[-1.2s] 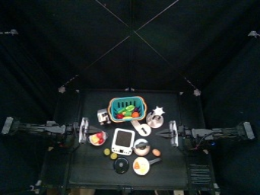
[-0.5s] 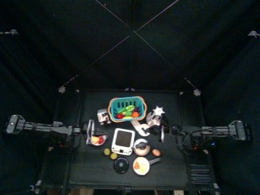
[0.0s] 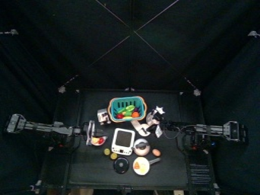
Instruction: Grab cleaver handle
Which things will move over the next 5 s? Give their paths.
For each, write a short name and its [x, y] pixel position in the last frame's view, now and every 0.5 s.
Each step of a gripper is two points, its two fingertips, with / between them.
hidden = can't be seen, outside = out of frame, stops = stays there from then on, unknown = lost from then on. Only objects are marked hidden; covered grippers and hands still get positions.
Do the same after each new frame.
robot's right gripper: [147, 129]/[147, 129] [145, 131]/[145, 131] [144, 133]/[146, 129] stops

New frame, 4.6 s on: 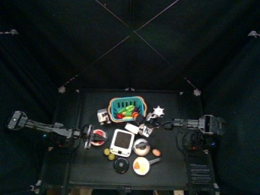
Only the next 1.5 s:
robot's left gripper: [105, 140]/[105, 140] [105, 140]/[105, 140] [105, 138]/[105, 138] [106, 133]/[106, 133]

